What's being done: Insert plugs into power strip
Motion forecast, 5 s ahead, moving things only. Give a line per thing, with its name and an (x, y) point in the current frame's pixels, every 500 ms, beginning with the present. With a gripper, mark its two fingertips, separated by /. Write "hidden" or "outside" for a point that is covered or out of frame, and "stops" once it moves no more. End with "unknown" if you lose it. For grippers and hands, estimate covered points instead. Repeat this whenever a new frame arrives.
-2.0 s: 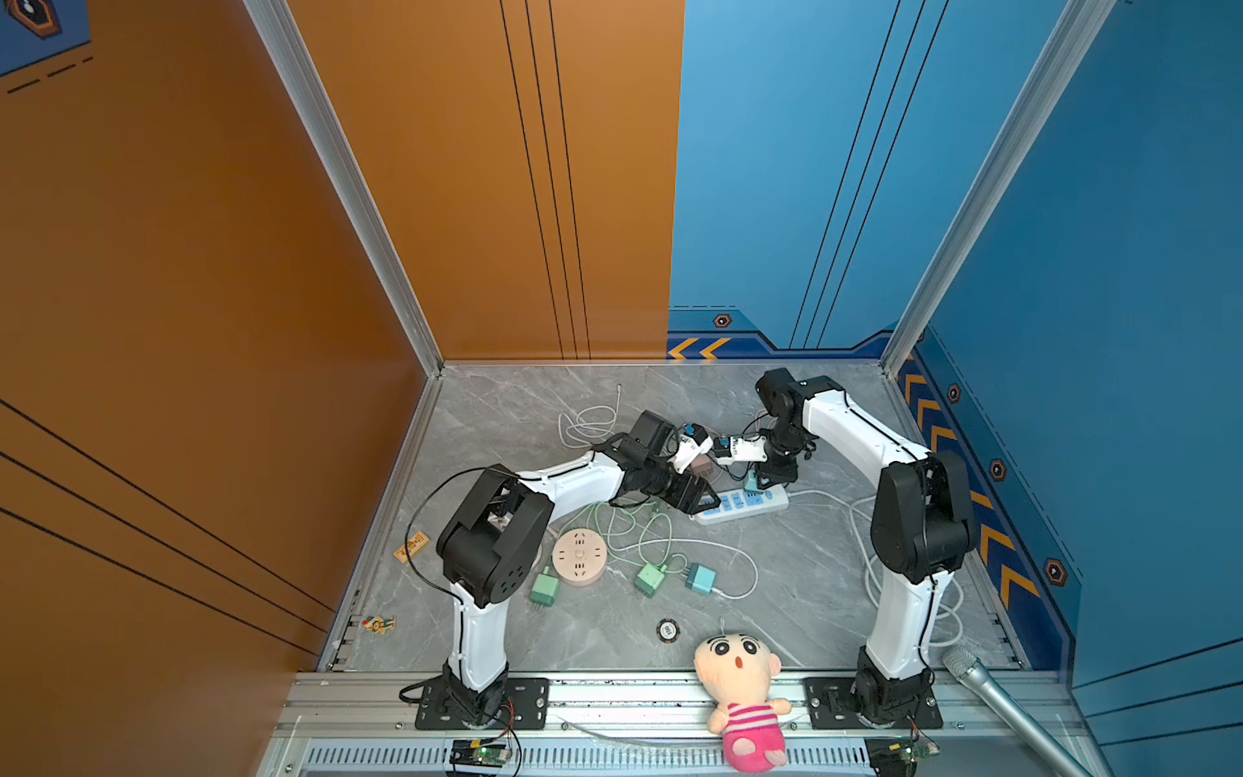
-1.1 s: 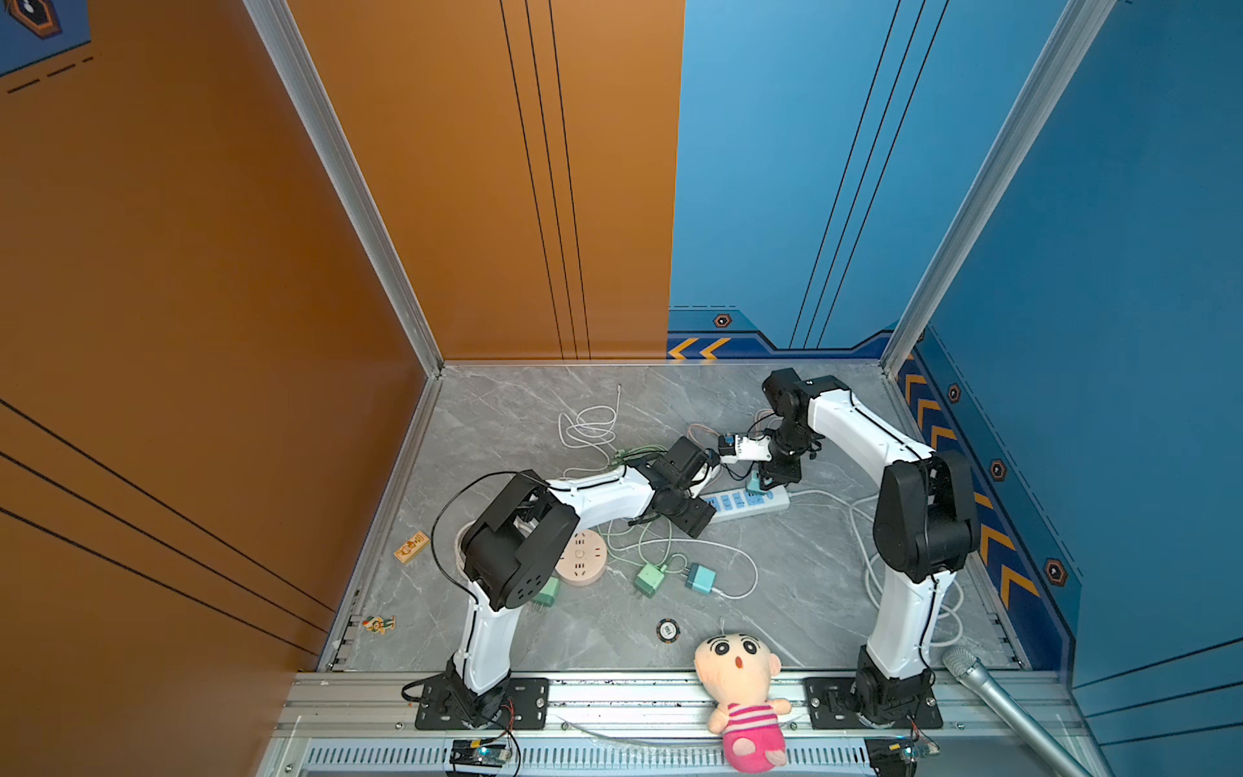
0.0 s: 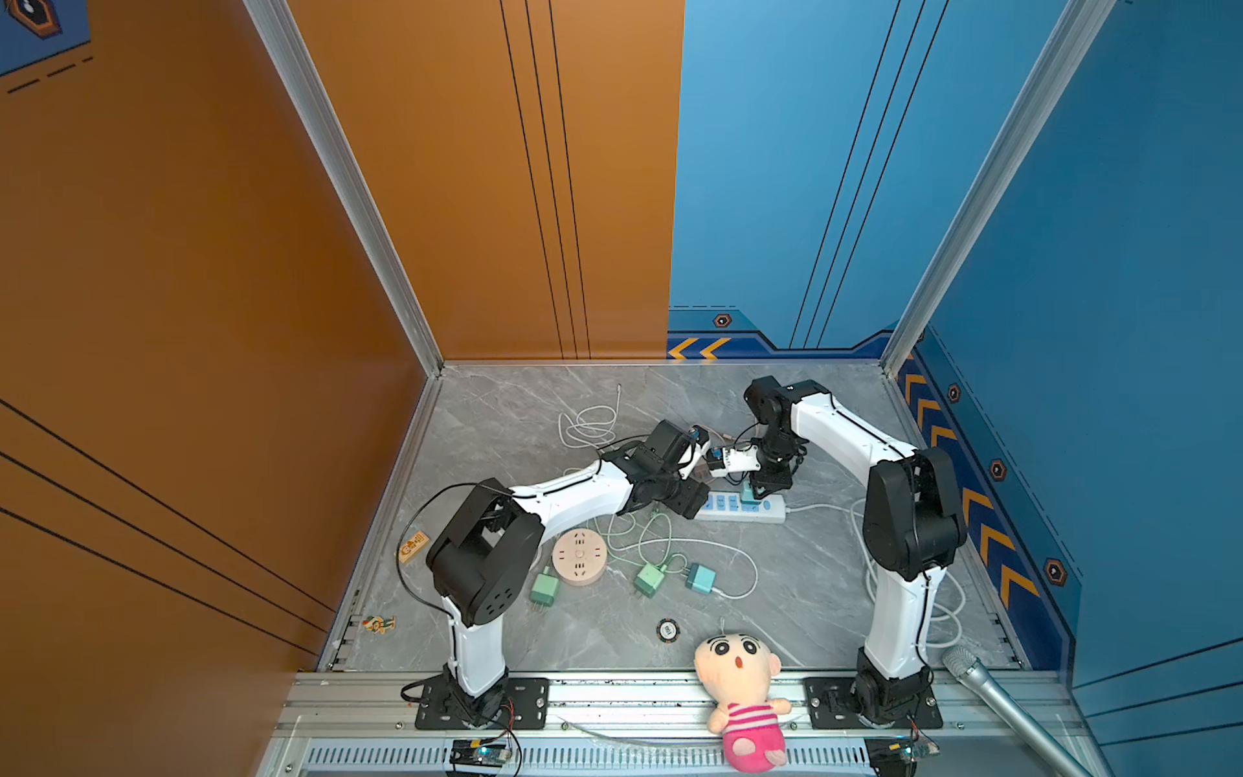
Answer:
robot's left gripper: (676, 480)/(707, 501) (677, 456)/(708, 478) (668, 454)/(700, 474) (669, 453)/(701, 473) (671, 455)/(703, 475) (670, 457)/(702, 477) (671, 456)/(703, 477) (679, 441)/(710, 453) (683, 460)/(711, 461) (714, 454)/(727, 453) (735, 453)/(740, 453)
robot's right gripper: (756, 497)/(755, 487) (757, 500)/(756, 489) (757, 500)/(757, 489) (759, 500)/(759, 489) (757, 497)/(758, 486) (747, 485)/(749, 469) (750, 498)/(754, 475) (765, 511)/(776, 486) (795, 466)/(828, 448) (821, 437)/(858, 434) (809, 418)/(840, 421)

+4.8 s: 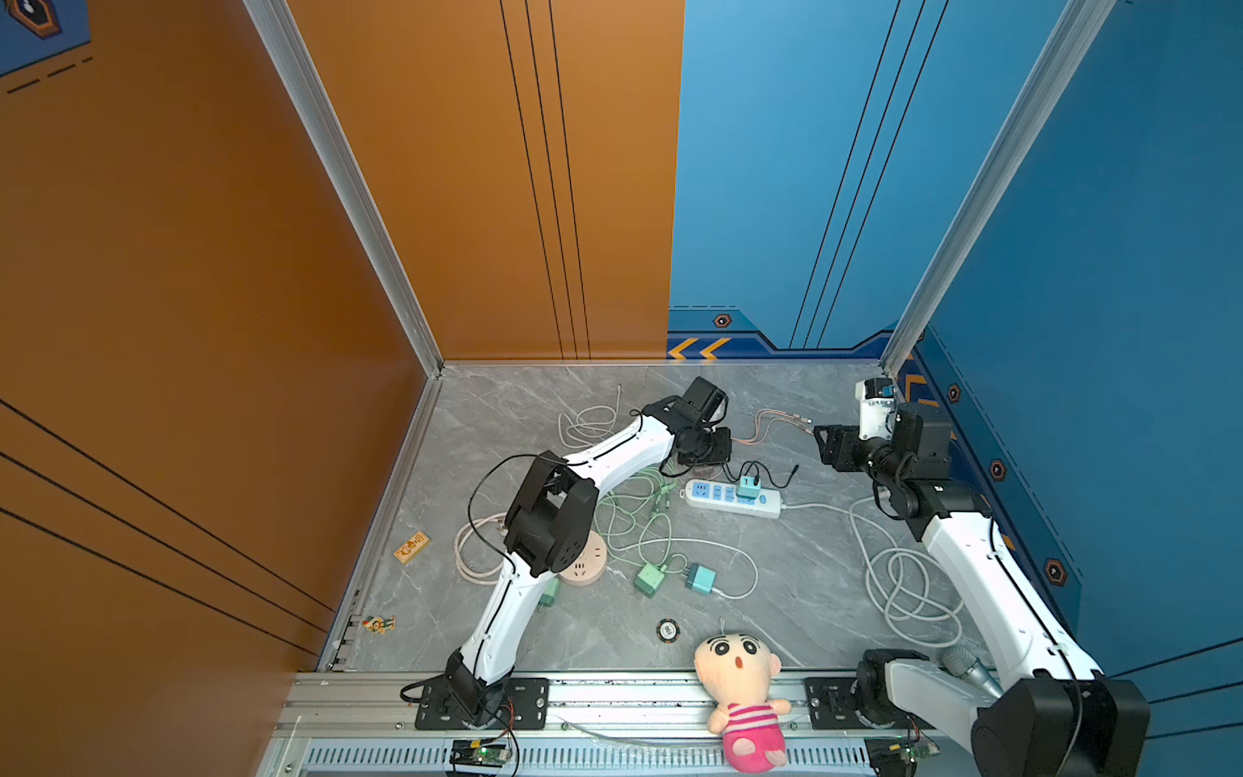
robot's left gripper: (723, 459)/(730, 458) (756, 438)/(760, 439) (779, 439)/(783, 440) (782, 445)/(787, 446) (750, 452)/(772, 456) (738, 444)/(758, 449) (715, 436)/(735, 440) (711, 434)/(730, 436) (708, 431)/(725, 433) (708, 432)/(724, 434) (686, 463)/(693, 462)
robot's right gripper: (816, 429)/(849, 430) (799, 413)/(826, 417) (775, 434)/(800, 436) (771, 442)/(782, 443) (829, 436)/(837, 438) (787, 456)/(804, 456) (757, 446)/(777, 442) (753, 455)/(772, 448) (764, 460)/(781, 454) (804, 479)/(821, 476) (831, 475)/(853, 473)

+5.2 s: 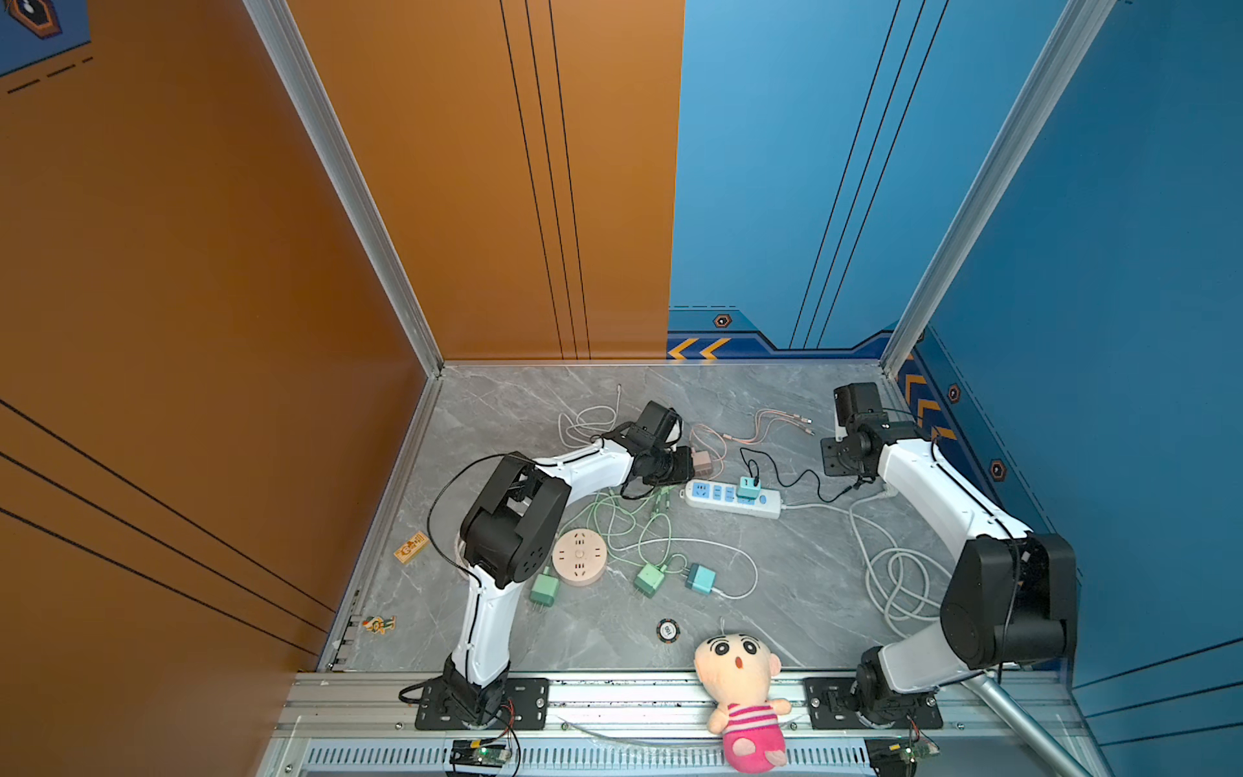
white and blue power strip: (732, 497) (732, 497) (742, 511) stops
robot's left gripper: (689, 474)/(694, 473) (691, 477)/(696, 476) (704, 496)/(708, 496) (701, 502)/(712, 502) (677, 496)/(700, 503) (674, 555)/(694, 572) (681, 554)/(697, 587) (678, 555)/(688, 591) (694, 560)/(700, 596) (697, 566)/(701, 600) (698, 575)/(701, 597)
robot's right gripper: (834, 461)/(857, 459) (825, 463)/(848, 461) (825, 466)/(849, 464) (826, 466)/(851, 465) (814, 453)/(840, 451) (804, 444)/(829, 442) (802, 457)/(828, 456) (813, 459)/(842, 459) stops

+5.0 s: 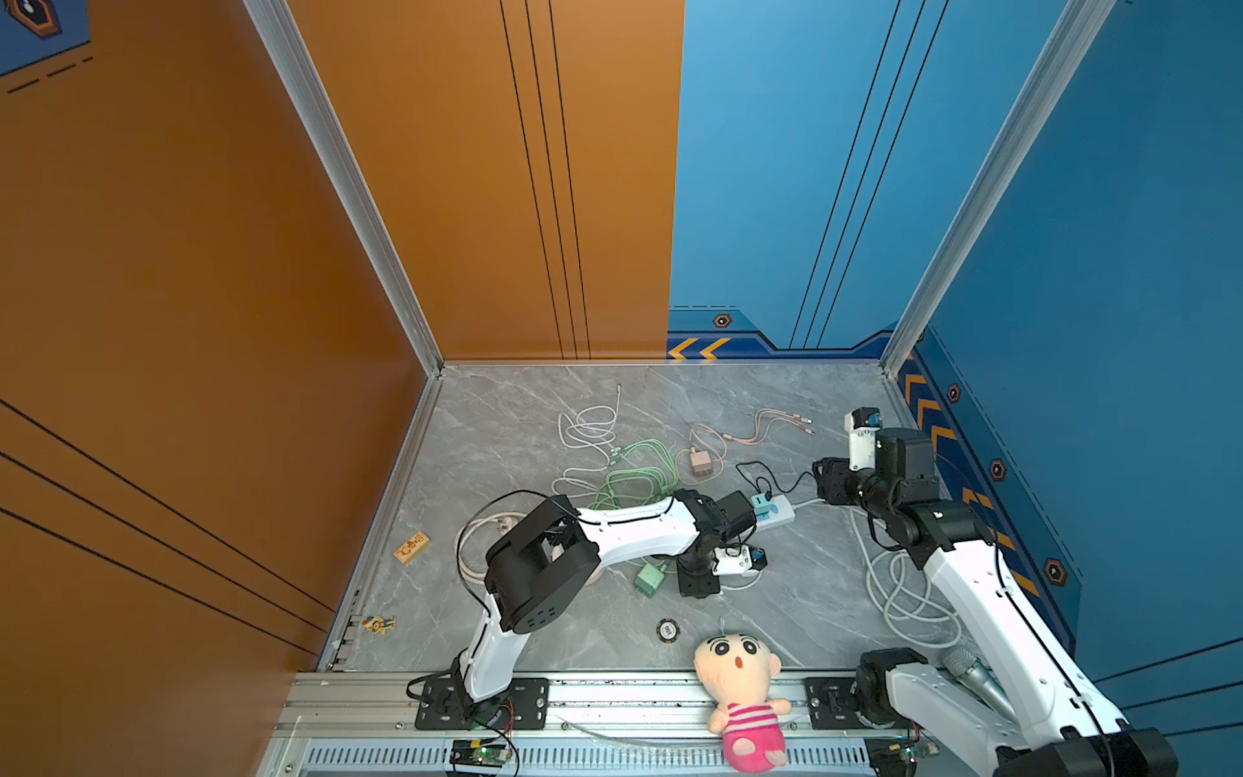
robot's left gripper: (698, 575)/(701, 597) (703, 554)/(709, 575) (686, 524)/(696, 542) (666, 473)/(681, 486) (676, 479)/(691, 493) (680, 476)/(696, 490) (680, 479)/(695, 495) (679, 488)/(692, 506) (677, 492)/(689, 511) (675, 495)/(687, 515) (670, 473)/(695, 510)
robot's right gripper: (814, 466)/(843, 467) (808, 465)/(838, 469) (806, 452)/(836, 458) (796, 448)/(823, 455) (735, 449)/(756, 454) (697, 462)/(717, 465) (682, 477)/(699, 479) (676, 487)/(689, 489) (678, 497)/(690, 498) (676, 500)/(683, 500) (692, 494)/(700, 494)

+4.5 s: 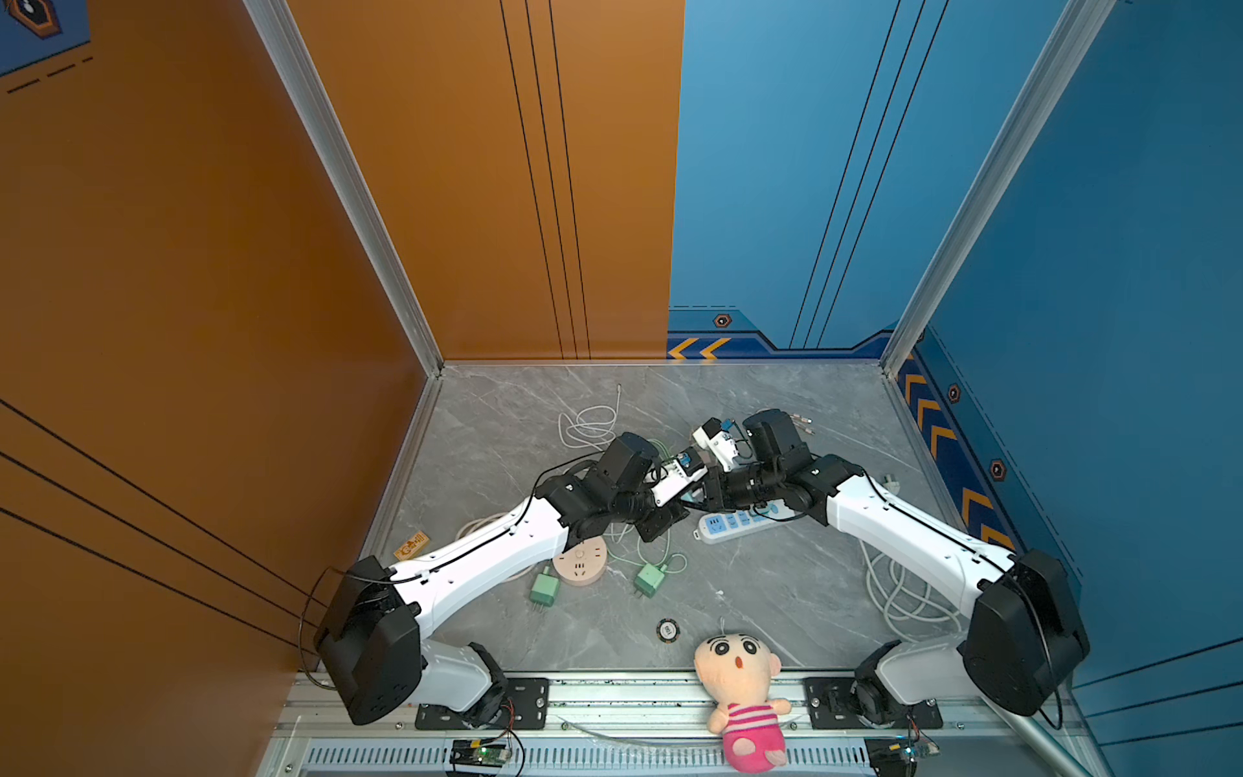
teal plug with white cable: (695, 493) (710, 483) (724, 472) (740, 456) (754, 449) (761, 445) (764, 445) (765, 447) (754, 468) (748, 491) hidden
robot's left gripper: (675, 495)/(687, 515) (670, 473)/(695, 510) (637, 474)/(665, 498) (659, 484)/(685, 504) (660, 484)/(661, 484) (648, 421)/(648, 422) (614, 367)/(615, 367) (607, 339)/(607, 339) (609, 397)/(611, 398) (615, 419)/(617, 420) (615, 433)/(619, 434)
robot's right gripper: (676, 500)/(683, 500) (692, 494)/(700, 494) (717, 471)/(726, 471) (736, 455)/(745, 454) (749, 448)/(759, 447) (756, 444)/(765, 444) (759, 443)/(768, 443) (759, 447)/(769, 447) (748, 462)/(759, 461) (738, 491)/(749, 487) (738, 502)/(749, 497)

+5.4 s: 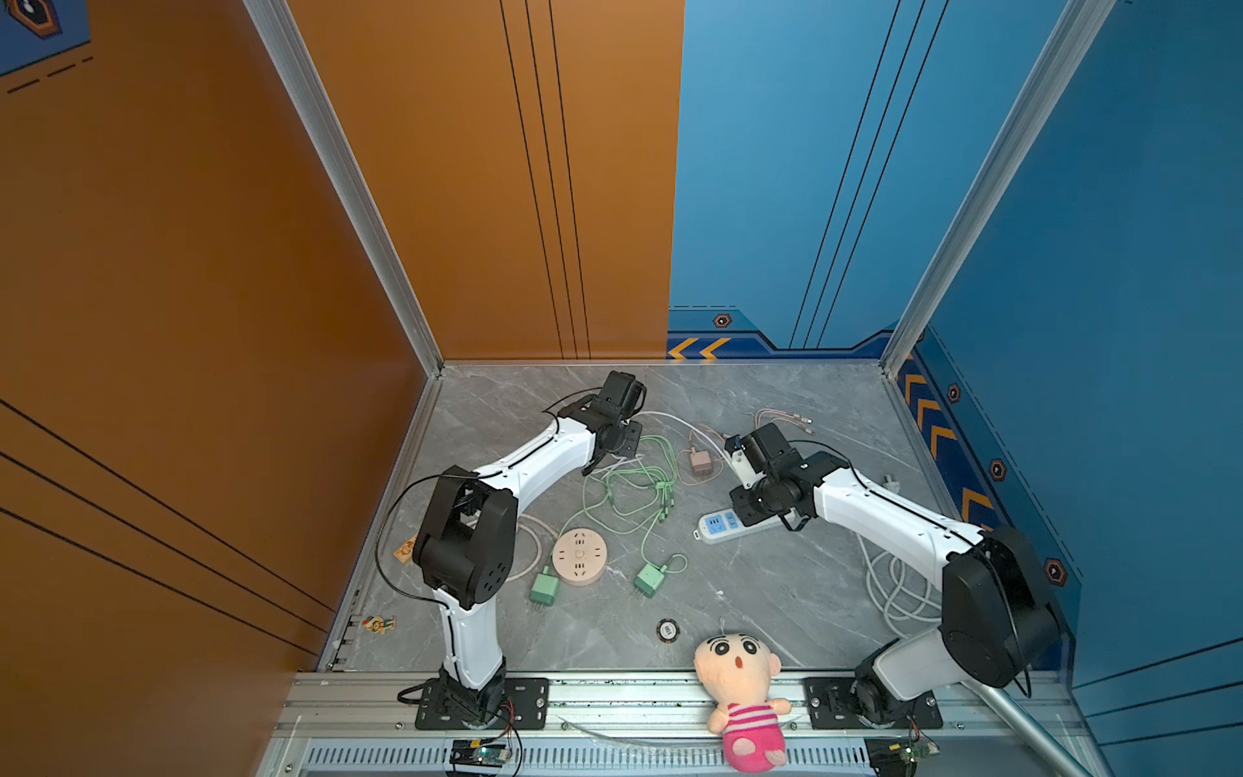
robot's left gripper: (616, 435)/(620, 436) (616, 440)/(620, 441) (616, 441)/(620, 442) (616, 442)/(619, 443) (615, 443)/(619, 443) (614, 446)/(618, 447) (614, 446)/(618, 447) (614, 446)/(619, 447) (609, 444)/(627, 449) (627, 439)/(662, 457) (685, 513)/(713, 541)

